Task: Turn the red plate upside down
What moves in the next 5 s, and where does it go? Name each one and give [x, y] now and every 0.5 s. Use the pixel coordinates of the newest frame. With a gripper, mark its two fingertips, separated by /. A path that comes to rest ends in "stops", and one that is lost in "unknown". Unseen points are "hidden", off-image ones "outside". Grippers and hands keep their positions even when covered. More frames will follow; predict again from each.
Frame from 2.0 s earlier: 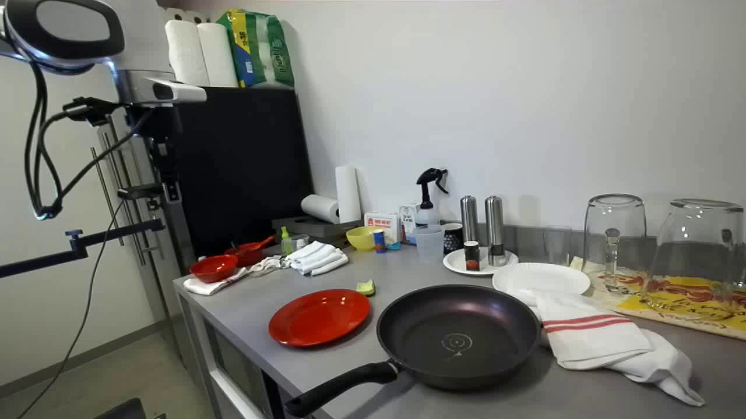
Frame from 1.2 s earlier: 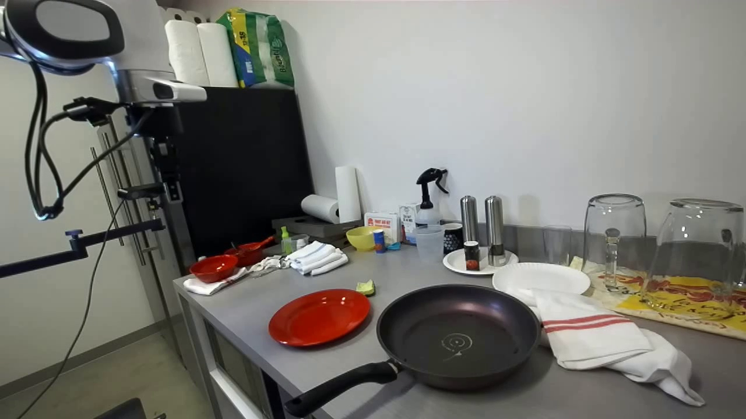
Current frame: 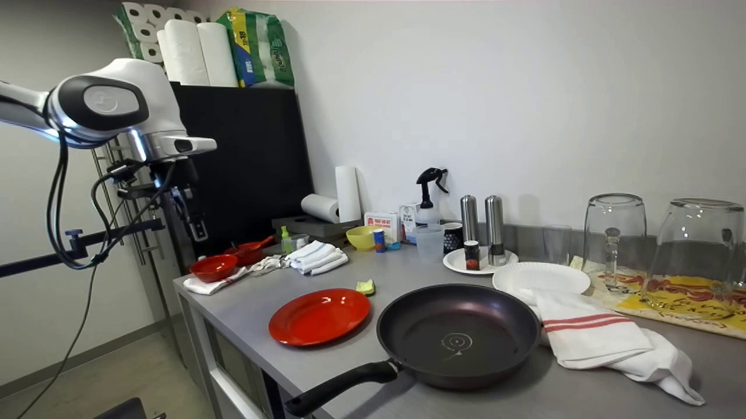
gripper: [205, 239]/[196, 236] [197, 243]/[188, 242] [206, 234]/[198, 232] [218, 229]/[216, 224] [243, 228]/[242, 222] [268, 231]/[266, 226] [279, 236]/[273, 233] [276, 242]/[272, 241] [278, 249]/[273, 247] [290, 269]/[286, 264] [295, 282]/[290, 276]

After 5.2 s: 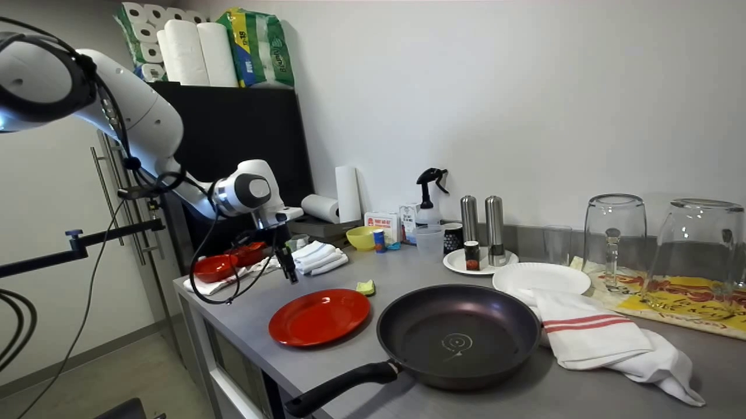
gripper: [297, 283]/[291, 278] [280, 284]/[273, 282] [277, 275]/[268, 276] [281, 267]/[273, 270] [287, 271]/[278, 276] [289, 287]/[280, 292] [293, 293]/[285, 299] [297, 290]/[288, 298] [293, 295]/[285, 303] [301, 294]/[293, 303] [301, 294]/[293, 304]

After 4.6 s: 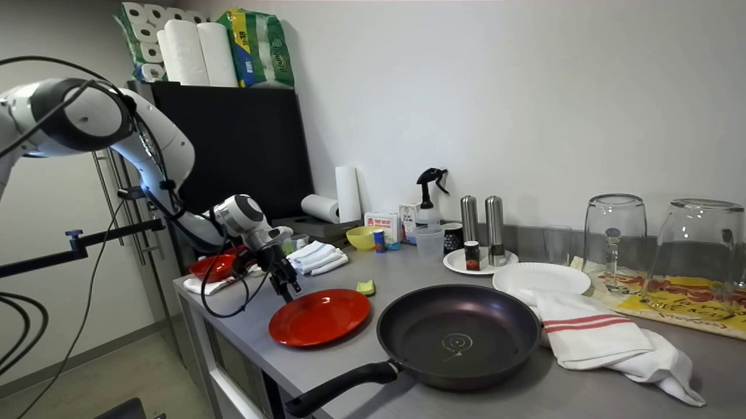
gripper: [301, 294]/[293, 303] [301, 294]/[293, 304] [301, 294]/[293, 304] [301, 295]/[294, 304] [300, 301]/[297, 305] [299, 303]/[299, 304] [290, 307]/[289, 308] [300, 298]/[294, 303] [313, 291]/[303, 298] [274, 299]/[265, 303] [278, 297]/[269, 302]

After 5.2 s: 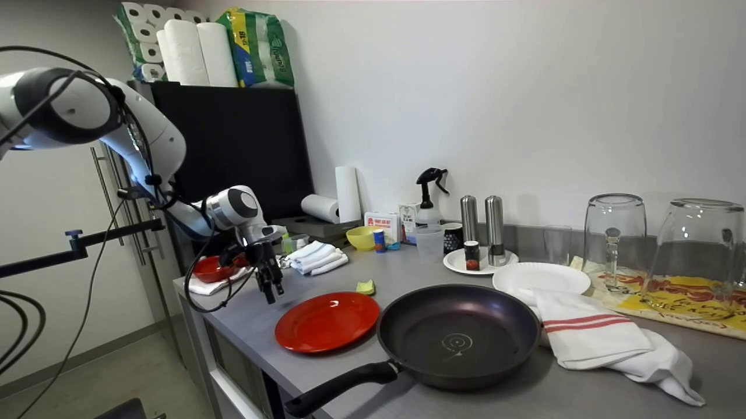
gripper: [283, 297]/[274, 303] [291, 302]/[281, 312] [296, 298]/[287, 310] [299, 294]/[291, 308] [296, 295]/[290, 310] [290, 299]/[286, 313] [282, 305]/[280, 315] stops

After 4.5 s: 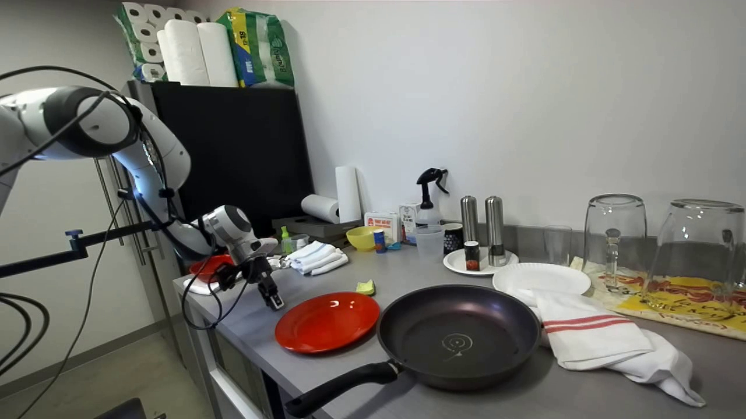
red plate: [328, 322] [328, 322] [328, 322] [328, 322] [328, 322] [332, 325] [335, 329] [336, 330] [336, 329] [332, 317] [325, 301]
gripper: [283, 307]/[281, 314] [283, 307]/[281, 314] [285, 307]/[284, 314] [298, 307]/[297, 314] [303, 306]/[303, 313] [311, 308]/[311, 315] [314, 315]/[314, 318] [317, 311]/[317, 312] [317, 311]/[317, 312] [315, 296]/[315, 297] [311, 274]/[311, 274]

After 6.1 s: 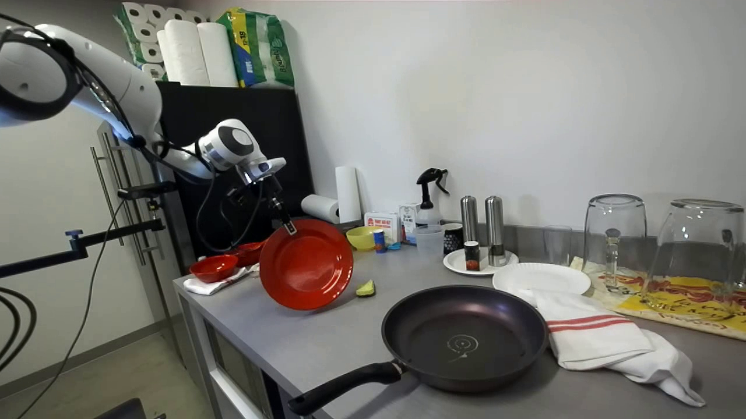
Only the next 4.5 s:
red plate: [307, 264] [291, 260] [275, 258] [265, 255] [261, 256] [262, 260] [265, 269] [268, 280] [275, 289] [279, 298]
gripper: [296, 233]/[296, 233] [285, 228]/[285, 228] [275, 228]/[274, 228] [265, 227]/[264, 226] [265, 229]/[264, 228] [271, 233]/[271, 231] [282, 270]/[282, 270] [290, 280]/[289, 280] [301, 288]/[301, 287] [306, 298]/[305, 298]

